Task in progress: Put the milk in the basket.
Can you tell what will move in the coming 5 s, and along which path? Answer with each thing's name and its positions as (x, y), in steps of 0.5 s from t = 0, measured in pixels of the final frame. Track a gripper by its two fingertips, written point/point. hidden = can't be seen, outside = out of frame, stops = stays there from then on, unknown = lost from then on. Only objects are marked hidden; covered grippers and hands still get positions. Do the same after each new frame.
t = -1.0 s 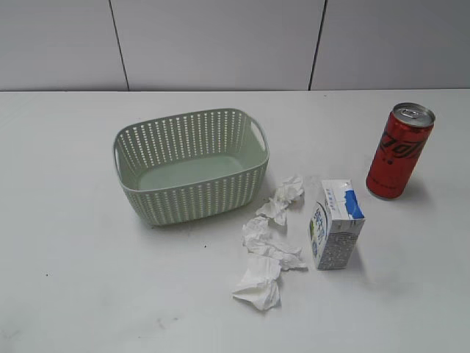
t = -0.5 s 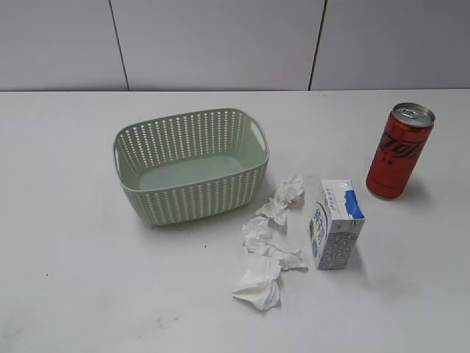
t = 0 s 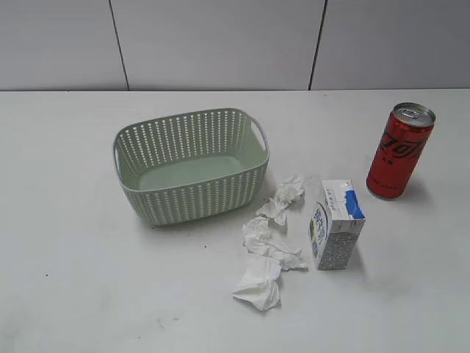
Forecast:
white and blue milk carton: (336, 224) (336, 224) (336, 224) (336, 224) (338, 216) (315, 129) (276, 99) (237, 130) (205, 156) stops
robot's right gripper: outside outside (349, 178)/(395, 171) (321, 225)/(364, 220) (328, 230)/(353, 227) (318, 112)/(345, 107) (238, 84)/(262, 75) (199, 140)/(220, 130) (199, 162)/(218, 150) (183, 123)/(219, 105) (240, 78)/(277, 61)

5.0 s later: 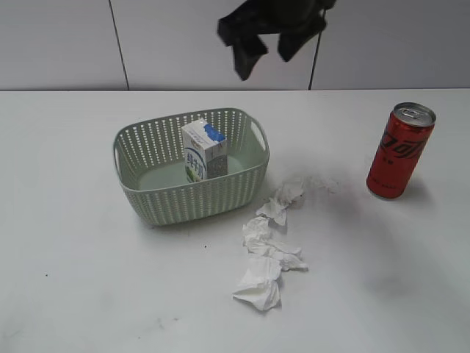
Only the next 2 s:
robot's right gripper: (253, 74)/(290, 58) (449, 53)/outside outside outside outside

